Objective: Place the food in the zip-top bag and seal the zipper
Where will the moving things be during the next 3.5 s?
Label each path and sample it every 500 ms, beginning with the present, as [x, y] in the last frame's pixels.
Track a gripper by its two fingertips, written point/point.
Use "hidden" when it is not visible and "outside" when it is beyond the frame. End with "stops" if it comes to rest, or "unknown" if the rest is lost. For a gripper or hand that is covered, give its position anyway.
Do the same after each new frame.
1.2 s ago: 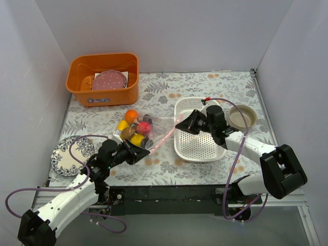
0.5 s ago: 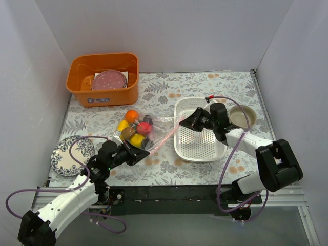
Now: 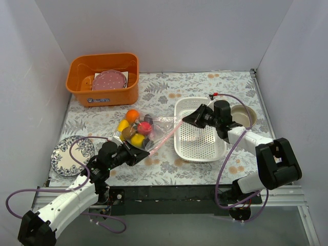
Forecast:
robot's left gripper: [149, 153]/[149, 153] [148, 153]/[149, 153] [148, 154]/[148, 154] [149, 154]/[149, 154] [146, 144]/[148, 142] [145, 139]/[153, 136] [143, 130]/[157, 128] [123, 108]/[140, 105]
robot's right gripper: [184, 119]/[184, 119] [185, 117]/[185, 117] [187, 112]/[192, 116] [190, 113]/[196, 117] [195, 119]/[203, 121] [202, 117]/[211, 119] [207, 117]/[217, 120] [224, 112]/[238, 115]

